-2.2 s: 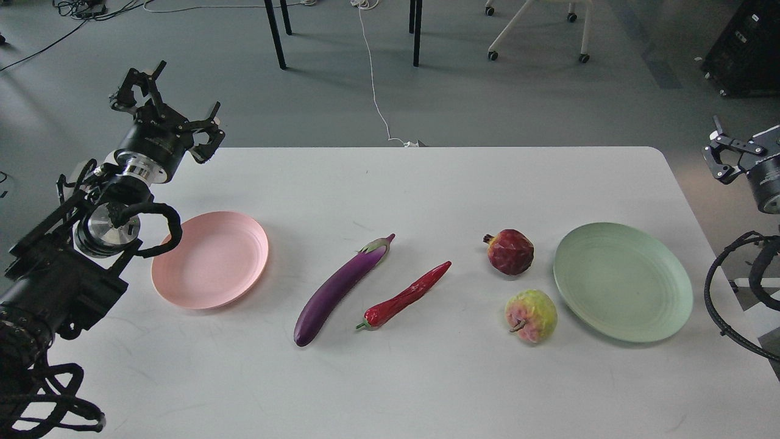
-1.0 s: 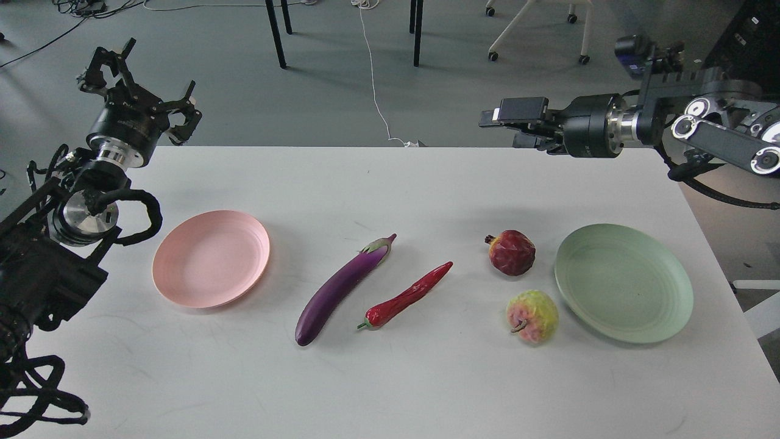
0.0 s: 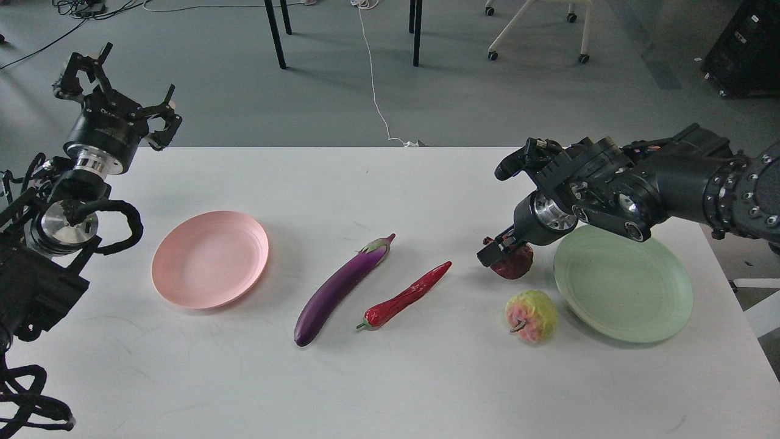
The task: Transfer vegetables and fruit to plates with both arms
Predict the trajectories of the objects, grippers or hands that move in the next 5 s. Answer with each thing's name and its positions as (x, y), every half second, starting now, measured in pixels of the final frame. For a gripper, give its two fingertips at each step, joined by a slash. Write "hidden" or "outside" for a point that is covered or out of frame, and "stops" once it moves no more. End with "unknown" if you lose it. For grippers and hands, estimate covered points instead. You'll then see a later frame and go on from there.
dark red pomegranate: (511, 256) (548, 218) (614, 237) (651, 265) (658, 273) stops
green and pink fruit: (531, 317) (531, 317) (531, 317) (531, 317) (531, 317) (535, 317) (558, 295) (592, 261) (599, 265) (598, 267) (592, 265)
robot's left gripper: (104, 46)/(164, 82) (100, 45)/(160, 81) (107, 46)/(166, 82) (105, 41)/(165, 78) (102, 40)/(162, 77) (94, 43)/(155, 80) (87, 42)/(148, 79) (87, 44)/(148, 81) (76, 32)/(139, 71) outside/(173, 35) (303, 145)/(272, 152)
robot's right gripper: (487, 263)/(508, 249) (534, 212)/(556, 204) (619, 249)/(656, 239) (606, 237)/(650, 224) (507, 264)/(540, 243) (510, 312)/(535, 293) (514, 291)/(529, 280) (576, 270)/(605, 247) (566, 244)/(602, 225) (520, 134)/(549, 145) (565, 48)/(554, 94)

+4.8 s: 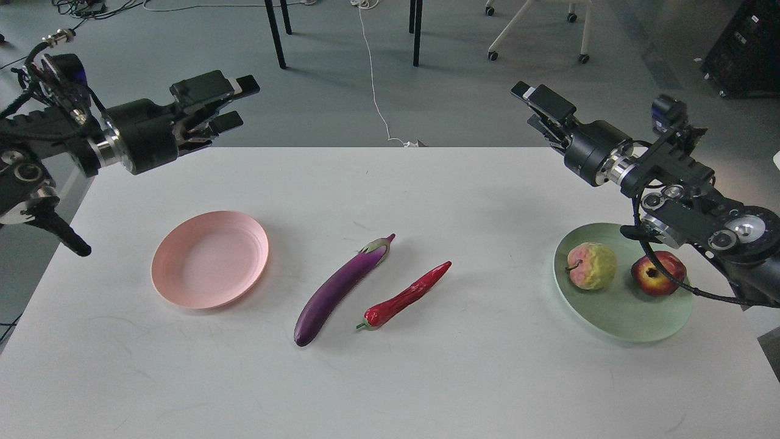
purple eggplant: (339, 288) (339, 288) (339, 288) (338, 287) (300, 278) (230, 256) (190, 253) stops
red chili pepper: (405, 298) (405, 298) (405, 298) (405, 298) (405, 298) (405, 298) (405, 298) (405, 298) (404, 298) (403, 299) (385, 290)
robot's left gripper: (261, 91)/(244, 121) (357, 214)/(323, 192) (372, 281)/(346, 250) (359, 265)/(347, 253) (343, 267)/(341, 265) (264, 222)/(261, 220) (223, 230)/(193, 218) (310, 213)/(282, 196) (407, 287)/(388, 258) (405, 311)/(397, 296) (386, 297)/(383, 292)
robot's right gripper: (520, 79)/(529, 112) (653, 64)/(609, 110) (735, 85)/(671, 118) (719, 87)/(657, 119) (717, 89)/(655, 121) (717, 85)/(655, 117) (713, 86)/(652, 119) (720, 96)/(659, 127) stops

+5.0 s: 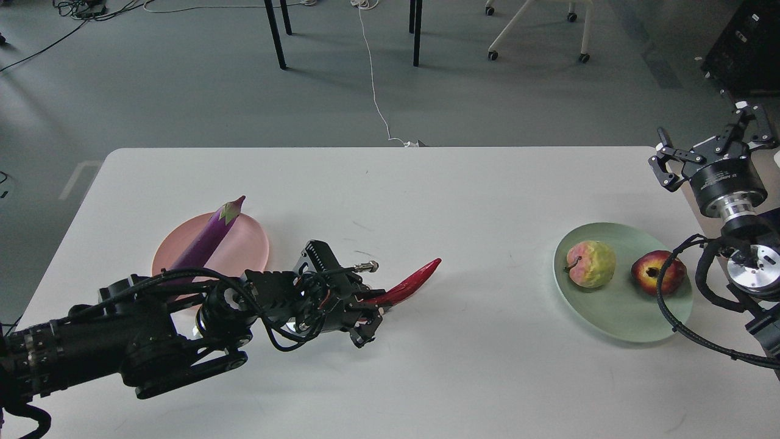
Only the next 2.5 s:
red chili pepper: (394, 294) (291, 248) (231, 243) (235, 261) stops
robot's left gripper: (385, 302)/(382, 298) (277, 248)/(273, 243) (229, 260)/(206, 246) (227, 178)/(190, 186) (212, 27)/(228, 79) (130, 55)/(181, 95)
robot's right gripper: (726, 95)/(664, 126) (732, 95)/(669, 126) (736, 93)/(673, 124) (743, 87)/(679, 118) (742, 65)/(676, 97) (712, 47)/(648, 80)

